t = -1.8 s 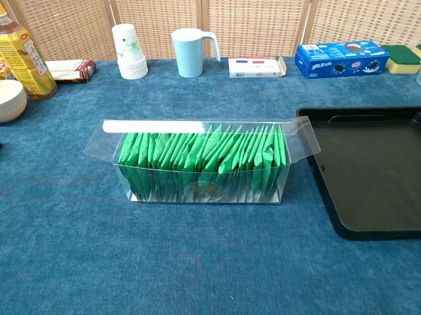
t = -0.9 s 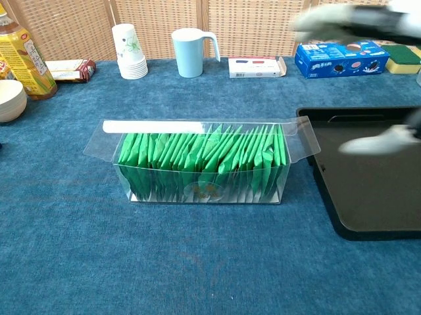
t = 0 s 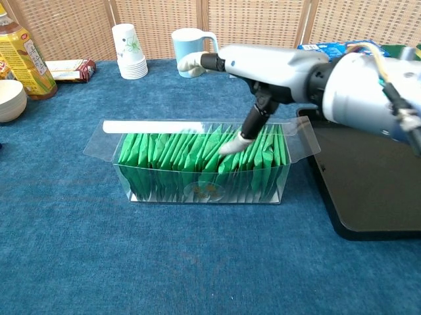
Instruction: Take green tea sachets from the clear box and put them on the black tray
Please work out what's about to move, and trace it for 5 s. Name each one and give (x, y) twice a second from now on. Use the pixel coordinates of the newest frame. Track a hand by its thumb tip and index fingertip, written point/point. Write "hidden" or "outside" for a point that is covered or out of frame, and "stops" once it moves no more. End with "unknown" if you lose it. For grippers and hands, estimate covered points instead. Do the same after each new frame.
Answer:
clear plastic box: (203, 161) (203, 154) (203, 144) (209, 136) (216, 136) (221, 139) (221, 143) (221, 147) stops
green tea sachet: (195, 161) (196, 160) (196, 160) (202, 154) (209, 157) (213, 163) stops
green tea sachet: (210, 161) (210, 159) (210, 159) (217, 153) (223, 157) (228, 162) stops
green tea sachet: (218, 161) (219, 160) (219, 160) (225, 154) (232, 157) (236, 163) stops
green tea sachet: (229, 163) (230, 162) (230, 162) (235, 156) (242, 159) (247, 165) stops
five-fingered robot hand: (220, 151)/(179, 66) (221, 118)/(189, 58) (226, 83)/(197, 39) (234, 63)/(220, 62) (242, 58)/(235, 75) (248, 62)/(234, 64) (249, 82)/(222, 49) (241, 100)/(206, 49) (255, 129)/(210, 93) (264, 148)/(216, 123) (261, 157)/(214, 138)

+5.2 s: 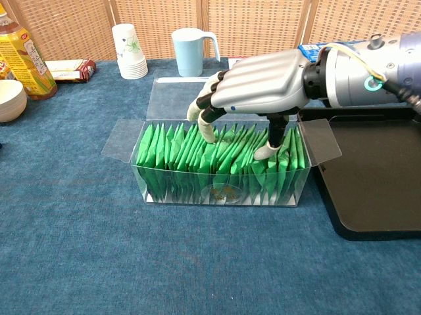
green tea sachet: (209, 163) (207, 164) (207, 164) (206, 164) (206, 164) (208, 160) (209, 152) (203, 127) (181, 126) stops
green tea sachet: (225, 162) (224, 163) (224, 163) (223, 162) (222, 161) (224, 157) (226, 148) (229, 117) (256, 67) (313, 33) (395, 40)
green tea sachet: (233, 163) (232, 163) (232, 163) (230, 162) (228, 162) (229, 160) (230, 154) (227, 136) (235, 94) (284, 64) (361, 70)
green tea sachet: (241, 165) (239, 165) (239, 165) (237, 165) (234, 165) (236, 163) (238, 159) (243, 141) (260, 96) (306, 66) (382, 72)
five-fingered robot hand: (256, 157)/(211, 141) (253, 163)/(209, 145) (252, 165)/(209, 146) (247, 165)/(207, 146) (240, 161)/(210, 147) (237, 156)/(219, 147) (237, 149)/(228, 139) (244, 120)/(243, 109) (273, 75)/(276, 61) (327, 43)/(332, 26) (405, 51)/(412, 32)

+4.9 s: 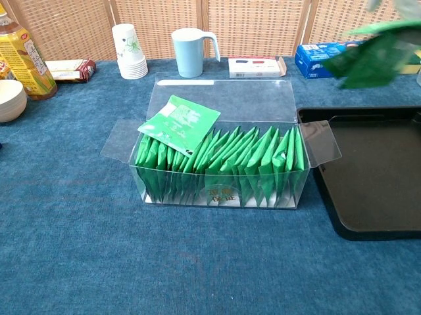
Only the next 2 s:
green tea sachet: (393, 28) (404, 91) (358, 144) (359, 158) (360, 163)
green tea sachet: (356, 60) (380, 114) (317, 125) (324, 128) (326, 130)
green tea sachet: (378, 61) (401, 117) (373, 172) (369, 185) (367, 190)
five-fingered robot hand: (401, 39)/(409, 20) (420, 100)/(420, 83) (420, 89)/(382, 20) outside outside

